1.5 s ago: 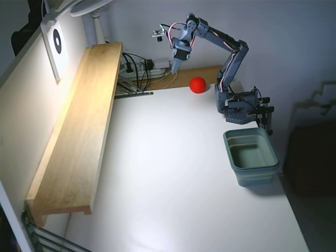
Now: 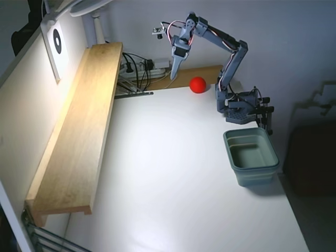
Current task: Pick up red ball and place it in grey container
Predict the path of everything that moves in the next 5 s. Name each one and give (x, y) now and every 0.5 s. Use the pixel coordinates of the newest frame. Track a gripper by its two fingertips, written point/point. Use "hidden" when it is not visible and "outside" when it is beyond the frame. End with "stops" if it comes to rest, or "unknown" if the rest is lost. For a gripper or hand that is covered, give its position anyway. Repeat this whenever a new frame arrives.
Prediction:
gripper: (172, 71)/(169, 80) (180, 60)/(169, 68) (197, 51)/(180, 57) (205, 49)/(186, 54) (203, 51)/(184, 55) (201, 54)/(183, 59) (202, 65)/(184, 70) (203, 75)/(185, 80) (207, 76)/(189, 80) (205, 78)/(187, 82) (203, 77)/(185, 82)

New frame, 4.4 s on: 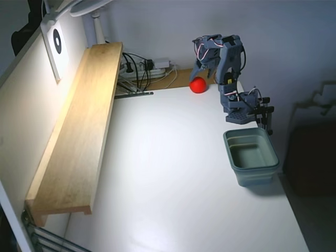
gripper: (207, 77)/(189, 81) (203, 78)/(186, 82) (202, 77)/(184, 81) (205, 76)/(187, 81) (205, 78)/(188, 82) (203, 78)/(185, 82) (202, 77)/(184, 81) (202, 82)/(185, 87) (202, 85)/(186, 88) (202, 85)/(190, 88) (202, 85)/(190, 88)

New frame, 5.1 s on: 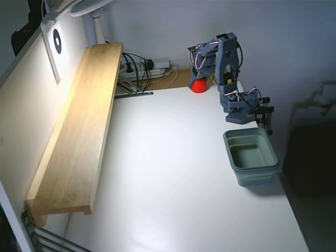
red ball: (198, 85) (199, 75) (196, 56) (183, 64) (170, 72) (160, 81) (165, 94) (184, 106) (215, 114) (238, 117) (244, 123)
gripper: (202, 85)/(190, 88) (202, 75)/(190, 78) (200, 57)/(188, 60) (189, 57)/(178, 61) (168, 68)/(160, 73) (155, 82)/(152, 89) (156, 98)/(160, 105) (173, 112)/(184, 118) (206, 123)/(224, 125) (235, 125)/(254, 125) (236, 134)/(256, 133)

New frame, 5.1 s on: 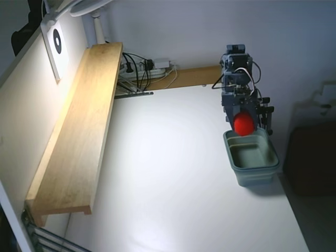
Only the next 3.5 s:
red ball: (244, 124) (248, 136) (251, 149) (254, 158) stops
gripper: (236, 134)/(256, 133) (236, 132)/(265, 132) (236, 132)/(265, 132) (225, 132)/(252, 133) (198, 121)/(217, 125) (175, 104)/(183, 108) (166, 88)/(168, 90) (168, 76)/(168, 77)

